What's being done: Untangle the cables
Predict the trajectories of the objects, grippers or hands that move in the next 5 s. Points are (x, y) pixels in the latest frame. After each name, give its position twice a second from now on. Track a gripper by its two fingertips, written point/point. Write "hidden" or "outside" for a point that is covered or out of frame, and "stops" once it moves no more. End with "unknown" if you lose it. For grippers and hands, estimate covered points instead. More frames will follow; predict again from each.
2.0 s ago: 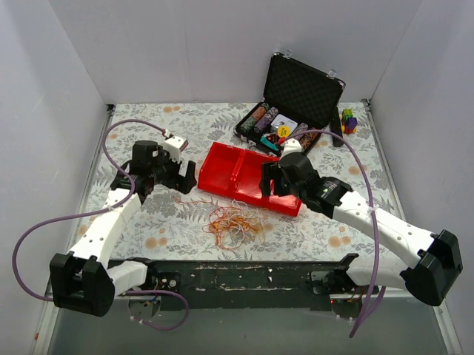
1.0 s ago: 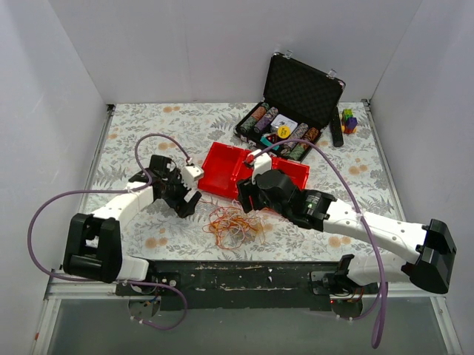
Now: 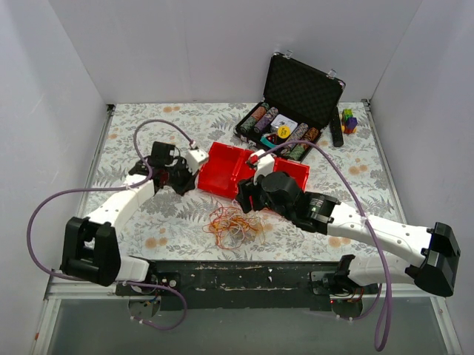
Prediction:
orange cable: (226, 217) (220, 202) (211, 185) (201, 168) (190, 146) (191, 152) (193, 162) (193, 161) (193, 159) (188, 148) (164, 128)
thin red cable: (230, 223) (228, 221) (221, 212) (212, 202) (198, 182) (201, 191) (203, 206) (203, 205) (204, 203) (212, 202) (221, 197)
yellow cable: (234, 226) (231, 223) (223, 216) (213, 207) (196, 183) (199, 193) (203, 208) (203, 207) (204, 207) (212, 207) (215, 197)
white cable: (237, 223) (234, 220) (224, 210) (214, 200) (205, 186) (205, 195) (205, 213) (207, 214) (210, 213) (216, 212) (219, 197)
orange cable: (232, 225) (229, 222) (221, 212) (212, 200) (196, 179) (199, 189) (203, 204) (202, 203) (202, 200) (210, 196) (212, 181)
robot's left gripper: (194, 188)/(195, 188) (197, 150)/(198, 151) (183, 109)/(184, 110) (169, 74)/(171, 74) (175, 68)/(177, 69) (180, 75)/(181, 77) (178, 81)/(179, 82) (182, 85)/(183, 86) (185, 90)/(186, 92) (146, 60)/(148, 61) (72, 34)/(75, 34)
robot's right gripper: (235, 196)/(250, 187) (218, 202)/(236, 189) (223, 214)/(238, 203) (242, 219)/(245, 217) (229, 206)/(243, 197) (210, 188)/(219, 180) (224, 191)/(225, 190) (214, 204)/(223, 194) (207, 188)/(209, 186) (234, 197)/(234, 197) (274, 206)/(274, 206)

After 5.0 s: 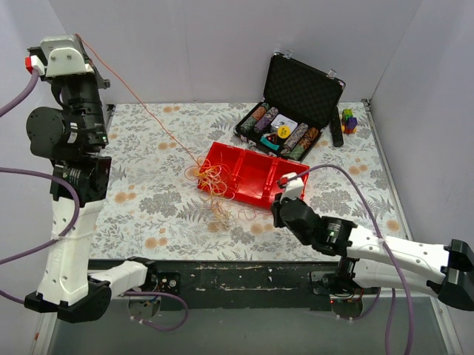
orange cable: (164, 127) (175, 140) (191, 152) (189, 154) (186, 148) (155, 135) (142, 143) (147, 130) (151, 127) (151, 128) (143, 112)
thin red cable: (221, 197) (210, 202) (217, 215) (215, 215) (215, 215) (229, 213) (239, 216) (238, 218) stops
yellow cable: (216, 196) (207, 204) (205, 213) (207, 213) (210, 211) (220, 214) (221, 215) stops
white cable: (219, 197) (211, 205) (210, 212) (211, 212) (213, 210) (227, 209) (232, 211) (230, 213) stops
orange cable: (213, 180) (206, 190) (209, 201) (207, 202) (211, 198) (239, 205) (254, 213) (252, 218) (251, 221) stops
robot's left gripper: (75, 34)/(77, 34) (127, 52)/(129, 53) (167, 80)/(169, 81) (161, 82)/(163, 83) (155, 77)/(157, 79) (79, 36)/(81, 36) (46, 21)/(49, 21) (81, 21)/(84, 22) (99, 19)/(102, 20) (99, 22)/(102, 23) (75, 19)/(78, 20)
robot's right gripper: (270, 206)/(270, 206) (257, 210)/(267, 205) (212, 197)/(224, 185) (211, 197)/(218, 190) (212, 193)/(212, 193) (257, 210)/(257, 210) (279, 217)/(279, 217) (236, 200)/(254, 190) (203, 210)/(216, 194) (184, 204)/(191, 193) (207, 201)/(207, 201)

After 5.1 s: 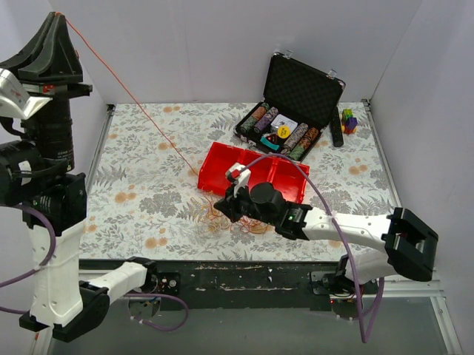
orange cable: (141, 108) (131, 100) (74, 79) (104, 102) (177, 108) (172, 119) (191, 121) (212, 124) (220, 151) (221, 157) (221, 159)
yellow cable: (221, 219) (226, 221) (234, 223) (235, 224) stops
white cable: (229, 214) (233, 214) (239, 215) stops
robot's left gripper: (58, 10)/(61, 11) outside outside outside outside outside (166, 38)/(168, 39) (214, 68)/(215, 68) (230, 127)/(231, 128) (215, 125)/(229, 130) (209, 118)/(230, 128)
robot's right gripper: (214, 204)/(214, 204) (247, 222)/(247, 222) (261, 228)/(261, 228) (240, 218)/(256, 210) (223, 193)/(241, 178) (204, 192)/(219, 173) (201, 160)/(218, 148) (220, 146)/(235, 141) (219, 156)/(233, 151) (218, 160)/(229, 156) (225, 167)/(239, 162)

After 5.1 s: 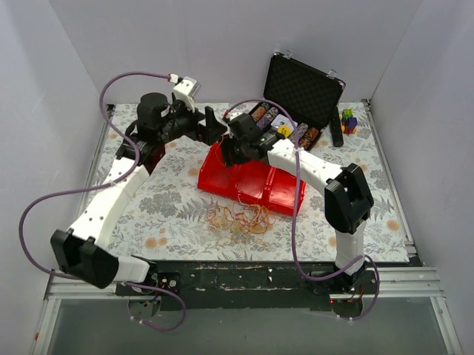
robot's left gripper: (206, 117)/(228, 128) (205, 143)/(223, 156) (204, 149)/(221, 159) (165, 131)/(188, 137) (162, 130)/(185, 136) (164, 130)/(186, 137) (164, 130)/(186, 138) (164, 131)/(186, 138) (165, 131)/(187, 139) (171, 137)/(191, 149) (204, 190)/(213, 209)
robot's right gripper: (224, 164)/(238, 159) (223, 173)/(238, 166) (227, 171)/(242, 165) (212, 179)/(224, 174) (208, 178)/(216, 176) (213, 178)/(213, 178) (212, 170)/(212, 170) (213, 151)/(213, 151) (217, 165)/(217, 165) (213, 170)/(227, 165) (241, 180)/(255, 176)

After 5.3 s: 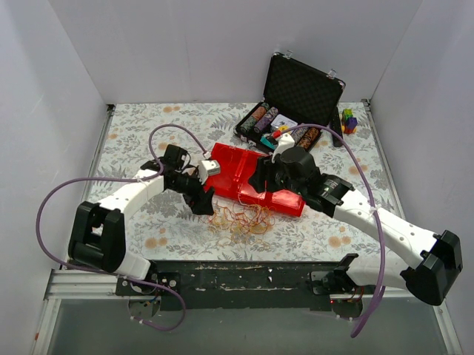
thin red cable: (233, 216) (233, 216) (230, 207) (221, 173) (211, 136) (213, 126) (221, 123) (218, 131) (216, 131) (220, 152) (225, 165)
robot's left gripper: (206, 199)/(214, 213) (211, 201)/(217, 213) (215, 200)/(216, 200) (209, 147)/(210, 148) (196, 110)/(197, 112) (204, 109)/(205, 110) (211, 104)/(212, 104) (209, 113)/(210, 114) (207, 115)/(208, 115) (209, 137)/(210, 138) (226, 158)/(229, 161)
robot's right gripper: (249, 180)/(261, 176) (249, 181)/(259, 178) (247, 183)/(254, 181) (240, 197)/(252, 192) (238, 200)/(251, 194) (250, 185)/(264, 179) (260, 191)/(274, 187) stops

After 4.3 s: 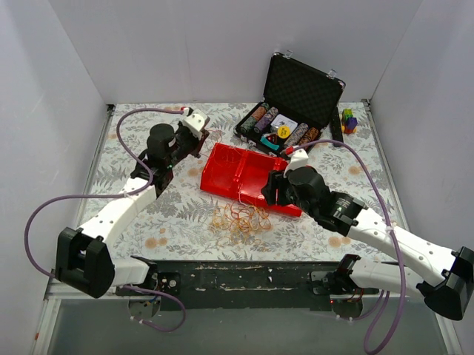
thin red cable: (218, 146) (224, 161) (225, 168) stops
yellow cable: (237, 226) (237, 226) (237, 226) (237, 226) (237, 226) (237, 226) (237, 226) (231, 223) (225, 225) (225, 229) (225, 229)
orange cable: (248, 219) (248, 219) (248, 219) (248, 219) (248, 219) (248, 219) (246, 217) (237, 210) (236, 212) (242, 218) (243, 219)
robot's left gripper: (208, 132)/(209, 133) (220, 151)/(222, 153) (219, 140)/(237, 158) (225, 182)/(235, 203) (226, 196)/(239, 208) (227, 204)/(234, 210) (230, 203)/(231, 203) (234, 181)/(234, 182) (229, 179)/(230, 181) (228, 180)/(229, 182) (217, 209)/(225, 224)
robot's right gripper: (262, 190)/(276, 186) (263, 189)/(277, 186) (263, 191)/(278, 187) (263, 196)/(277, 192) (265, 193)/(280, 190) (266, 193)/(281, 189) (264, 194)/(278, 191) (261, 194)/(276, 190) (253, 192)/(268, 187) (244, 187)/(259, 178) (247, 184)/(262, 175)

